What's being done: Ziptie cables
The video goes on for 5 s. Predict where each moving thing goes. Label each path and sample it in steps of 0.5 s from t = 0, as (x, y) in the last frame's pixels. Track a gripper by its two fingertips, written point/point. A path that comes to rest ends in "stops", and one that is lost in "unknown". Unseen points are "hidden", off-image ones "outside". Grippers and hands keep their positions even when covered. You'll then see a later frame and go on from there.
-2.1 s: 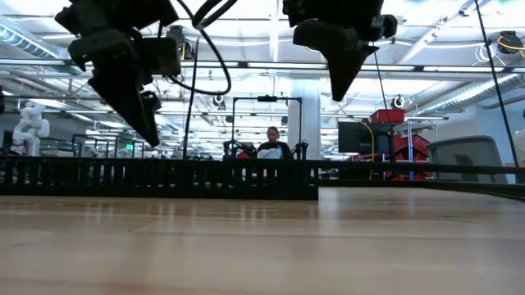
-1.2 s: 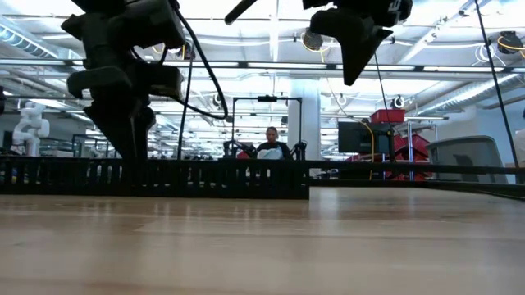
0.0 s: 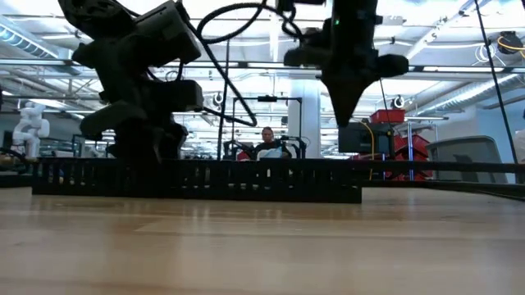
black slotted cable duct: (195, 179) (200, 179) (204, 179) (201, 179) (206, 179) stops
black zip tie: (222, 115) (230, 115) (239, 115) (237, 115) (241, 115) (243, 115) (244, 115) (244, 115) (244, 116) (243, 120) (244, 121)
robot's left gripper: (174, 200)/(158, 206) (192, 193)/(184, 196) (192, 192)/(187, 195) (190, 191)/(185, 196) (194, 189)/(190, 194) (193, 190)/(186, 195) (182, 190)/(174, 186) (238, 144)/(246, 133) (251, 163)/(264, 155) (252, 189)/(266, 187) (261, 188)/(277, 190)
robot's right gripper: (342, 125)/(343, 125) (323, 134)/(323, 134) (326, 152)/(326, 152) (299, 177)/(299, 177) (280, 163)/(280, 163) (289, 131)/(292, 132) (303, 126)/(321, 128) (344, 106)/(356, 103) (354, 77)/(369, 77) stops

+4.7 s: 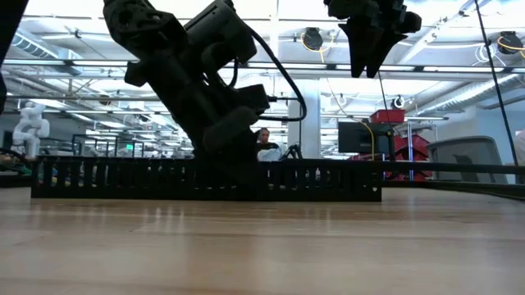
black zip tie: (243, 121) (245, 121) (246, 120) (246, 122) (245, 125) (245, 125) (245, 125) (245, 126) (246, 126) (246, 127) (247, 131)
robot's left gripper: (252, 194)/(267, 198) (261, 188)/(276, 190) (259, 193)/(265, 198) (258, 195)/(260, 199) (257, 196)/(261, 199) (257, 195)/(262, 199) (257, 194)/(263, 198) stops
robot's right gripper: (355, 77)/(369, 77) (355, 77)/(370, 77) (335, 115)/(357, 118) (309, 105)/(331, 116) (315, 138)/(316, 138) (315, 144)/(315, 145) (296, 157)/(296, 157) (267, 153)/(267, 153) (358, 138)/(358, 138) (326, 165)/(326, 165) (302, 158)/(302, 158)

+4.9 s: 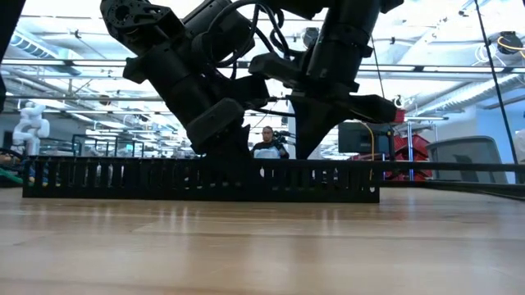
black slotted cable duct: (201, 179) (202, 179) (203, 179) (204, 179) (198, 179) (190, 179) (188, 179) (185, 179) (180, 179) (175, 179) (189, 179)
black zip tie: (247, 131) (246, 131) (245, 131) (245, 131) (241, 131) (233, 131) (228, 131) (228, 131) (225, 130) (222, 130) (231, 131)
bundle of coloured cables: (243, 179) (243, 179) (244, 179) (245, 179) (240, 179) (234, 179) (232, 179) (231, 179) (226, 179) (222, 179) (233, 179)
robot's left gripper: (259, 193)/(263, 198) (261, 191)/(266, 196) (256, 194)/(259, 200) (255, 194)/(258, 201) (256, 194)/(258, 201) (257, 193)/(259, 201) (232, 207)/(224, 218) (226, 209)/(216, 220) (216, 214)/(200, 225) (217, 213)/(202, 224) (234, 206)/(221, 217)
robot's right gripper: (298, 161)/(298, 161) (344, 125)/(344, 125) (519, 141)/(519, 141) outside (523, 179)/(523, 179) (478, 149)/(478, 149) outside outside outside outside outside

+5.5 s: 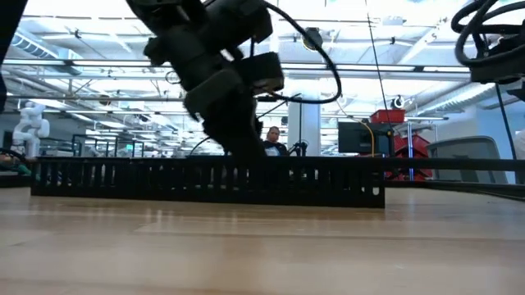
black slotted cable duct: (207, 179) (208, 179) (208, 179) (208, 179) (209, 179) (210, 179) (212, 179) (220, 178) (220, 177) (223, 172) (228, 177)
long black duct cover: (361, 163) (361, 163) (361, 163) (361, 163) (361, 163) (361, 163) (361, 163) (365, 163) (365, 163) (368, 162) (374, 164)
black zip tie: (240, 128) (194, 126) (196, 120) (195, 120) (196, 122) (198, 125) (199, 127) (206, 125) (209, 126) (217, 126) (226, 125)
bundle of coloured cables: (247, 179) (247, 179) (247, 179) (247, 179) (248, 179) (250, 179) (251, 179) (257, 178) (257, 177) (259, 174) (261, 177)
robot's left gripper: (270, 177)/(267, 178) (271, 63)/(277, 47) (164, 104)/(151, 96) (173, 147)/(151, 139) (182, 166)/(157, 159) (190, 196)/(169, 196) (193, 196)/(174, 198) (202, 190)/(186, 192) (201, 190)/(187, 191) (213, 184)/(204, 182) (220, 199)/(214, 202)
robot's right gripper: outside outside (431, 80)/(447, 95) (370, 68)/(384, 85) (370, 69)/(384, 85) (376, 69)/(389, 87) (375, 68)/(389, 86) (382, 68)/(395, 87) (346, 100)/(357, 113) (308, 134)/(308, 134) (313, 143)/(313, 143)

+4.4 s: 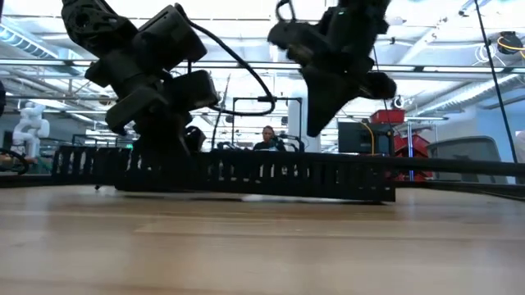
black slotted cable duct: (222, 171) (227, 176) (230, 179) (226, 179) (226, 179) (222, 179) (213, 179) (200, 179) (196, 179) (199, 179) (191, 179)
long black duct cover: (367, 161) (373, 163) (377, 165) (374, 165) (374, 165) (371, 165) (367, 164) (362, 163) (350, 163) (325, 162) (280, 163)
black zip tie: (216, 126) (224, 125) (229, 125) (220, 125) (219, 124) (220, 123) (209, 122) (196, 123) (186, 122) (176, 125) (175, 134)
bundle of coloured cables: (258, 173) (261, 177) (262, 179) (260, 179) (260, 179) (257, 179) (251, 179) (241, 179) (238, 179) (240, 179) (234, 180)
robot's left gripper: (208, 186)/(197, 185) (218, 197)/(211, 199) (224, 195)/(222, 198) (222, 196)/(220, 200) (222, 195)/(221, 200) (215, 201)/(211, 206) (194, 215)/(184, 223) (179, 212)/(163, 217) (183, 209)/(170, 215) (193, 202)/(183, 208) (189, 204)/(178, 211)
robot's right gripper: (310, 133)/(310, 133) (313, 141)/(313, 141) (320, 157)/(320, 157) (283, 174)/(283, 174) (235, 180)/(235, 180) (335, 128)/(335, 128) outside outside outside (488, 181)/(488, 181) (445, 192)/(445, 192)

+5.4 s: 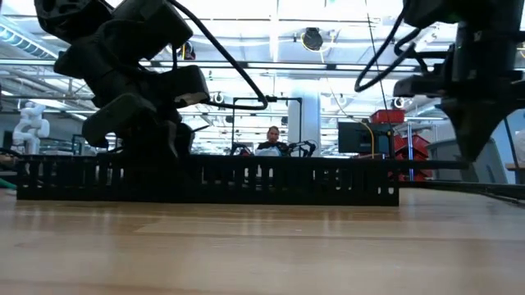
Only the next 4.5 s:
black slotted cable duct: (208, 179) (207, 179) (203, 179) (203, 179) (216, 179) (221, 179) (232, 180) stops
long black duct cover: (279, 161) (277, 162) (273, 161) (274, 160) (286, 161) (295, 161) (307, 161) stops
black zip tie: (174, 138) (173, 137) (171, 136) (171, 136) (180, 137) (181, 135) (178, 134) (177, 159) (177, 166) (177, 166)
bundle of coloured cables: (246, 180) (246, 180) (244, 180) (243, 180) (253, 180) (256, 180) (263, 180) stops
robot's left gripper: (200, 197)/(191, 203) (205, 194)/(196, 199) (199, 198)/(189, 205) (205, 196)/(197, 202) (205, 196)/(197, 202) (211, 192)/(203, 198) (231, 180)/(225, 179) (269, 88)/(275, 75) (167, 126)/(158, 109) (123, 140)/(106, 126)
robot's right gripper: (467, 160)/(467, 160) (487, 169)/(487, 169) (442, 188)/(442, 188) (462, 173)/(462, 173) (443, 173)/(443, 173) (500, 165)/(500, 165) (520, 165)/(523, 163) (522, 149)/outside (363, 87)/(368, 90) (349, 86)/(352, 88)

